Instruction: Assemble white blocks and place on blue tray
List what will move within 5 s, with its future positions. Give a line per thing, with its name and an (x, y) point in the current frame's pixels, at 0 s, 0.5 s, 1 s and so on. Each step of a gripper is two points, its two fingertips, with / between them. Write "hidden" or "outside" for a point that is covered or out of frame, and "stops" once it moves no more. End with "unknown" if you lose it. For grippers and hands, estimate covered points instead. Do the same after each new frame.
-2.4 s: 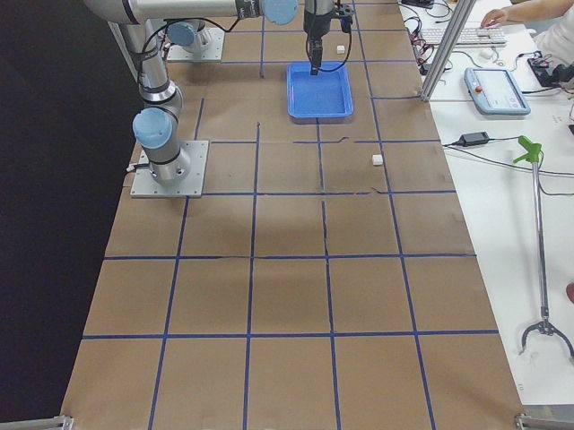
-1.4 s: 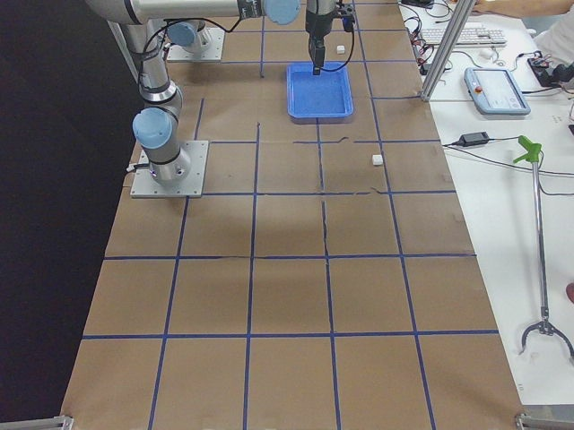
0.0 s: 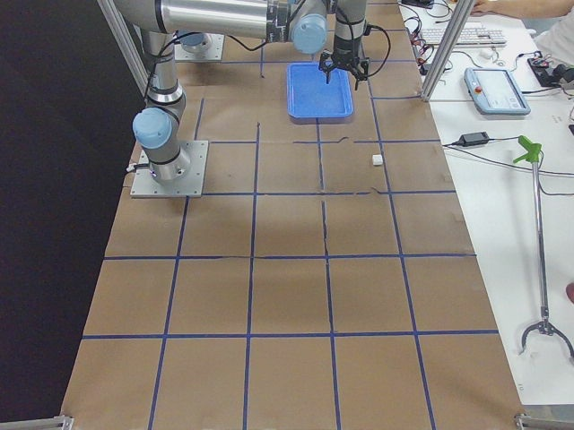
white block: hidden hidden hidden (340, 49) (337, 51) (327, 63) (318, 75) (314, 82) (313, 84) (313, 86) hidden
robot's left gripper: (336, 13)/(340, 24) (341, 36)/(344, 46) (341, 43)/(343, 53) (342, 46)/(343, 51) (340, 51)/(337, 55) (331, 67)/(324, 69) (324, 78)/(316, 79) (316, 85)/(309, 86) (318, 89)/(311, 90) (321, 83)/(304, 84) (317, 46)/(295, 46)
robot's right gripper: (330, 83)/(356, 90) (357, 103)/(384, 103) (367, 128)/(393, 128) (371, 143)/(395, 142) (367, 154)/(390, 153) (364, 158)/(386, 157) (368, 158)/(382, 157) (372, 157)/(381, 156) (375, 150)/(384, 149) (367, 136)/(377, 136) (351, 122)/(360, 122)

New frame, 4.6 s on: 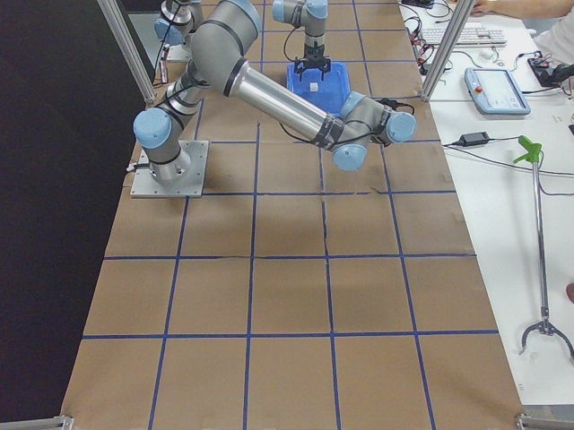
robot's left gripper: (322, 79)/(302, 79) (314, 37)/(293, 37) outside/(283, 4) outside outside stops
robot's right gripper: (364, 134)/(373, 134) (348, 118)/(357, 118) (336, 100)/(344, 101) (322, 86)/(330, 86) (314, 87)/(322, 87) (313, 90)/(320, 90) (312, 91)/(319, 91) stops

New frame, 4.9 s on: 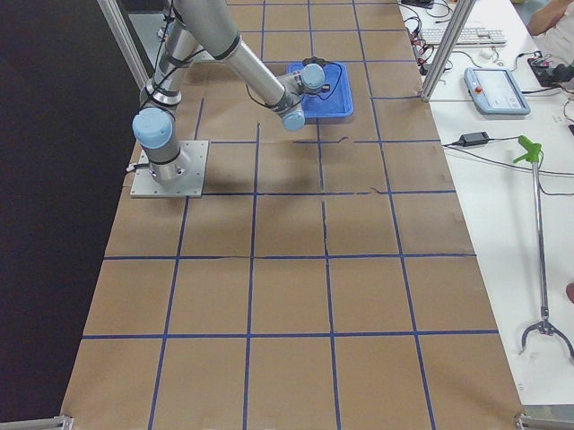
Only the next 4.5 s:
robot's right gripper: (308, 91)/(317, 91) (304, 89)/(324, 90) (313, 85)/(333, 86) (317, 83)/(337, 88) (319, 89)/(337, 100) (321, 93)/(332, 109) (321, 84)/(328, 102) (317, 68)/(321, 85) (305, 59)/(308, 76) (305, 59)/(307, 76)

